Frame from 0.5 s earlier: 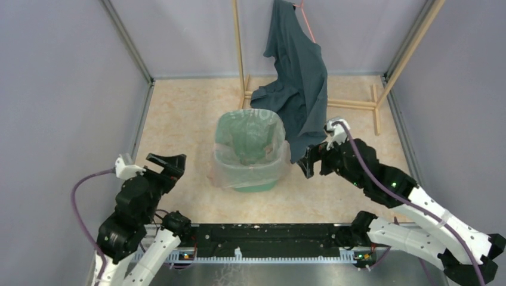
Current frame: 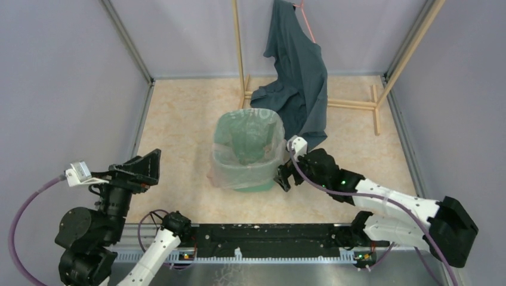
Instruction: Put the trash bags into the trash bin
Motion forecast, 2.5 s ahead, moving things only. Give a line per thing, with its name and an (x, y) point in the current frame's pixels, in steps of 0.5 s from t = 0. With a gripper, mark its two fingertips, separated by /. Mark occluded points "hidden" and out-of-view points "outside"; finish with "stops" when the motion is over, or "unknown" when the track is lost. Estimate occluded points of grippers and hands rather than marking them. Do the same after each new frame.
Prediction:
green bin lined with translucent bag: (248, 149) (203, 135) (166, 126) (153, 122) stops
robot's left gripper: (140, 155)/(157, 148) (118, 156)/(139, 153) (112, 160)/(134, 157) (120, 151)/(143, 148) (145, 121)/(171, 117) (146, 99)/(172, 97)
robot's right gripper: (274, 177)/(290, 162) (225, 166)/(236, 146) (187, 153)/(198, 135) (204, 159)/(219, 143) (298, 126)/(325, 112) (348, 107)/(378, 98)

